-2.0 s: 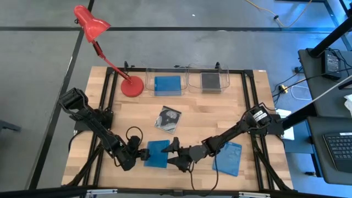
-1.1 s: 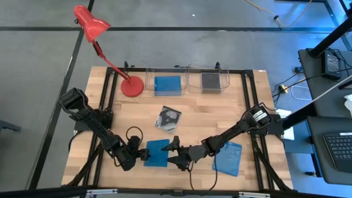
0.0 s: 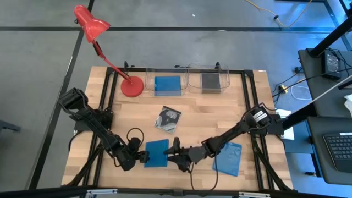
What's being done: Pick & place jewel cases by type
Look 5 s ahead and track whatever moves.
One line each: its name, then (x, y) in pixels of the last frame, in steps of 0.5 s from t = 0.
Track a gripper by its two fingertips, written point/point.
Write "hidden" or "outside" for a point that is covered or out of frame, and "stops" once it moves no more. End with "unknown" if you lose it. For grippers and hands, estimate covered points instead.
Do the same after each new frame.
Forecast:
blue translucent disc case: (157, 153) (157, 156) (156, 157) (154, 157) (153, 153) (157, 138) (163, 120) (168, 104) (170, 93) (171, 82) (172, 72)
robot's left gripper: (143, 158)/(149, 159) (146, 160)/(151, 162) (145, 161)/(151, 163) (143, 159)/(148, 160) (140, 152)/(145, 154) (140, 144)/(145, 145) (142, 136)/(147, 137) (143, 120)/(146, 122) (145, 113)/(148, 115) (147, 110)/(152, 113) (149, 108)/(154, 111)
robot's right gripper: (165, 158)/(163, 153) (166, 160)/(164, 156) (167, 161)/(165, 159) (166, 160)/(165, 158) (166, 157)/(165, 155) (166, 149)/(166, 147) (174, 131)/(174, 129) (184, 103)/(185, 101) (184, 80)/(185, 78) (187, 69)/(188, 68) (182, 71)/(182, 71)

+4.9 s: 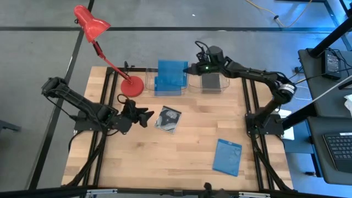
blue translucent disc case: (173, 73) (170, 67) (178, 67) (175, 73) (170, 79) (166, 84) (164, 85) (160, 85) (152, 81) stops
robot's left gripper: (149, 109)/(154, 112) (150, 109)/(155, 112) (150, 109)/(155, 112) (150, 101)/(155, 106) (155, 84)/(159, 92) (155, 81)/(159, 89) (159, 88)/(159, 89) (159, 91)/(159, 91) (154, 86)/(154, 86) (144, 79)/(144, 80) (151, 88)/(151, 88)
robot's right gripper: (183, 70)/(184, 70) (176, 63)/(176, 62) (189, 64)/(189, 62) (183, 74)/(183, 71) (181, 79)/(181, 77) (174, 84)/(173, 81) (171, 85)/(170, 83) (179, 81)/(178, 72) (181, 84)/(181, 73) (168, 81)/(171, 72) (173, 67)/(178, 58)

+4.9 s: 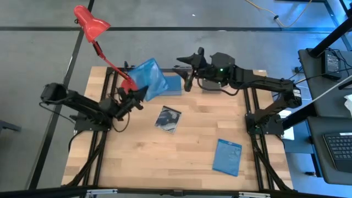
blue translucent disc case: (148, 80) (158, 83) (162, 80) (164, 80) (166, 81) (167, 79) (167, 79) (167, 79) (166, 81) stops
robot's left gripper: (148, 86)/(148, 86) (159, 89)/(159, 89) (164, 85)/(164, 85) (167, 85)/(167, 85) (169, 86)/(169, 86) (170, 83)/(170, 83) stops
robot's right gripper: (172, 68)/(177, 59) (185, 69)/(190, 60) (201, 65)/(206, 54) (204, 70)/(207, 60) (203, 83)/(206, 75) (207, 83)/(209, 74) stops

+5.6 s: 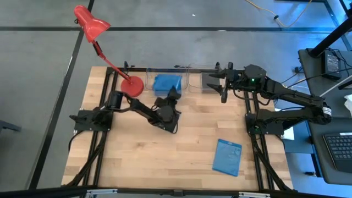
robot's left gripper: (172, 88)/(174, 86) (172, 95)/(175, 93) (179, 108)/(182, 108) (192, 113)/(195, 116) (201, 118)/(201, 123) (200, 112)/(200, 117) (191, 111)/(190, 116) (185, 117)/(185, 122) (182, 117)/(183, 122) (165, 126)/(167, 131) (162, 134)/(166, 138)
robot's right gripper: (207, 84)/(209, 75) (207, 86)/(209, 77) (207, 87)/(209, 78) (204, 89)/(206, 81) (203, 92)/(204, 84) (202, 93)/(204, 85) (198, 95)/(201, 88) (187, 103)/(189, 97) (183, 108)/(186, 102) (178, 113)/(181, 108) (173, 115)/(177, 110)

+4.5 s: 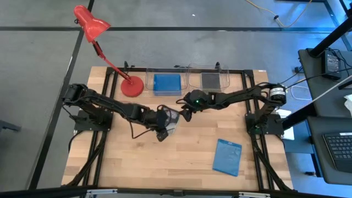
black and clear jewel case: (168, 119) (168, 119) (168, 119) (166, 123) (166, 125) (166, 125) (166, 125) (164, 124) (161, 123) (157, 124) (156, 125)
robot's left gripper: (165, 126)/(167, 131) (162, 134)/(166, 138) (160, 135)/(164, 138) (155, 133)/(159, 137) (155, 133)/(158, 138) (155, 133)/(158, 138) (155, 133)/(158, 138) (153, 134)/(156, 139) stops
robot's right gripper: (178, 113)/(181, 108) (173, 115)/(177, 110) (175, 116)/(178, 111) (176, 127)/(178, 122) (177, 131)/(179, 127) (179, 133)/(178, 129) (180, 134)/(177, 128) (179, 133)/(175, 126) (177, 133)/(172, 125) (172, 132)/(167, 125) (170, 132)/(166, 125)

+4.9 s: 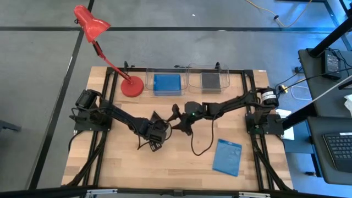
black and clear jewel case: (156, 124) (157, 126) (159, 127) (161, 127) (162, 127) (165, 127) (165, 128) (165, 128) (165, 128) (167, 117) (170, 103)
robot's left gripper: (153, 135)/(155, 140) (153, 134)/(156, 139) (155, 133)/(155, 139) (156, 133)/(155, 139) (156, 133)/(155, 139) (156, 134)/(155, 139) (154, 140)/(153, 146) (147, 143)/(145, 149) (150, 141)/(148, 147) (148, 134)/(148, 140) (151, 122)/(152, 128)
robot's right gripper: (171, 130)/(166, 123) (171, 134)/(166, 129) (171, 138)/(166, 133) (169, 137)/(165, 133) (170, 137)/(167, 133) (170, 136)/(168, 133) (170, 136)/(168, 134) (170, 136)/(168, 134) (169, 135)/(168, 134) (169, 132)/(168, 130) (169, 116)/(168, 115)

